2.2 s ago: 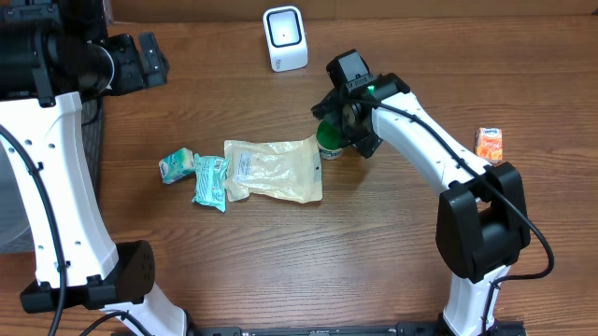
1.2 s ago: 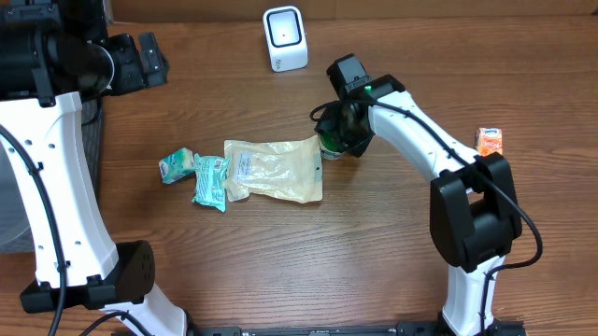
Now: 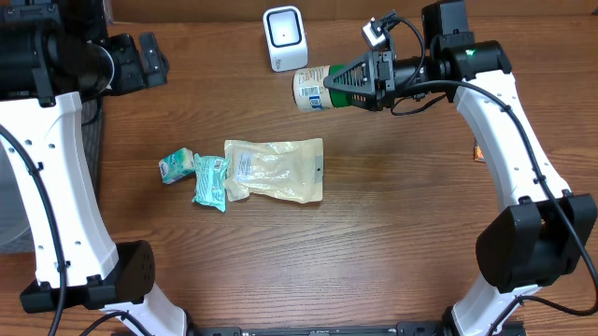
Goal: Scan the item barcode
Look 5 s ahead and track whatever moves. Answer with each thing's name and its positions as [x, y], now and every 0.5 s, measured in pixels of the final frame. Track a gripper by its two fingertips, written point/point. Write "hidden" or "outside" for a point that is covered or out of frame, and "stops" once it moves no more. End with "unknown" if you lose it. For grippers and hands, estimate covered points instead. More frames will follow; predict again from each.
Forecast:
green-lidded jar: [322, 88] [310, 91] [285, 71] hidden [289, 7] [281, 19] [291, 26] [339, 44] hidden [451, 132] [462, 136]
robot's right gripper: [327, 91]/[330, 97] [304, 111]/[323, 111] [275, 66]/[303, 49] [270, 20]/outside [277, 22]/[299, 4] [275, 37]/[293, 18] [281, 53]/[297, 33] [323, 54]/[354, 38] [396, 112]/[424, 113] [441, 126]/[466, 136] [449, 126]/[482, 141]

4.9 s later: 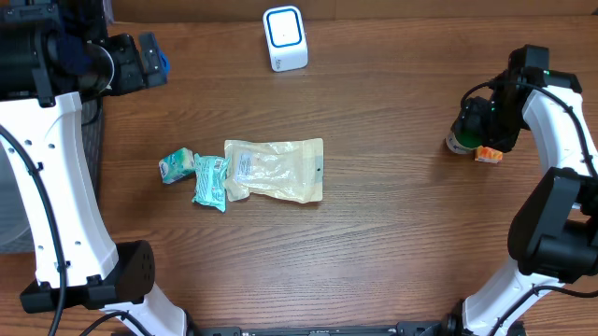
robot's right gripper: [452, 128]/[481, 141] [444, 127]/[483, 145] [435, 84]/[478, 101] [332, 138]/[369, 141] [287, 186]/[320, 164] [271, 206]/[291, 172] [270, 192]/[284, 167] [277, 178]/[278, 177] [269, 177]/[269, 177] [268, 161]/[268, 161] [301, 174]/[301, 174]

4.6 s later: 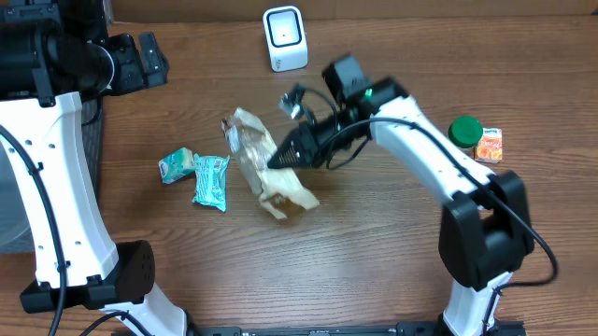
beige snack pouch: [266, 165] [284, 173] [302, 181] [302, 181] [284, 184] [275, 186] [305, 183] [310, 191] [296, 205] [288, 209] [284, 213]
robot's right gripper: [270, 172]/[270, 172] [308, 170]/[308, 170] [324, 170]/[346, 172] [324, 147]/[345, 149] [286, 175]/[301, 177] [289, 176]/[290, 176] [314, 168]/[314, 168] [326, 169]/[329, 169] [299, 187]/[310, 186] [300, 163]/[326, 157] [286, 173]/[303, 166]

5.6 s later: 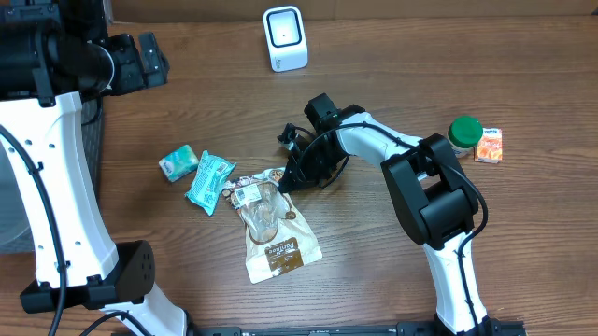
beige snack pouch: [271, 225] [281, 208] [292, 196] [308, 194] [326, 194] [331, 218] [346, 238] [352, 240] stops
robot's right gripper: [281, 189]/[281, 189] [291, 180]/[291, 180] [301, 171]/[301, 171] [318, 151]/[318, 151] [317, 165]/[317, 165] [318, 184]/[318, 184] [317, 198]/[340, 191] [322, 179]/[347, 172] [363, 174]/[398, 172] [363, 227]/[393, 231] [362, 258]/[383, 262]

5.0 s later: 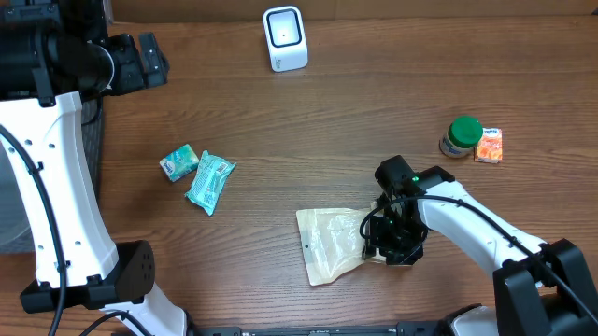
beige snack pouch: [353, 241] [332, 206] [331, 195] [331, 195] [326, 191] [311, 183] [310, 188] [339, 188] [383, 191] [372, 168] [358, 152]
robot's right gripper: [362, 258]/[383, 262] [352, 211]/[375, 213] [363, 179]/[395, 189] [356, 185]/[381, 205] [335, 184]/[354, 200] [325, 181]/[328, 183] [317, 191]/[317, 191] [355, 171]/[355, 171] [389, 175]/[389, 175] [342, 188]/[342, 188] [360, 150]/[360, 150]

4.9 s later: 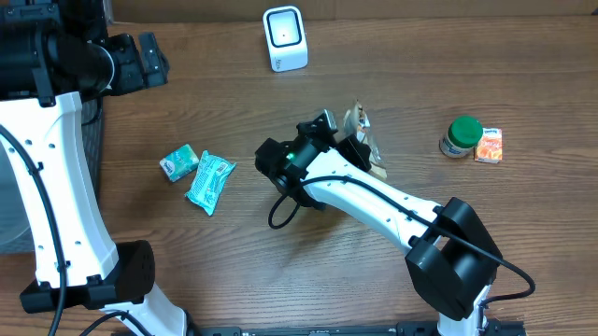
beige snack pouch: [363, 149] [340, 161] [336, 184] [336, 184] [336, 184] [335, 183] [332, 183] [328, 183] [324, 158] [322, 130] [325, 117]
robot's right gripper: [369, 153]/[369, 153] [343, 161]/[343, 161] [287, 204]/[303, 184] [329, 158]/[365, 142] [353, 175]/[380, 166] [349, 188]/[371, 178] [347, 191]/[357, 188] [347, 207]/[352, 206] [344, 168]/[347, 168] [352, 143]/[355, 141] [358, 139]/[361, 136]

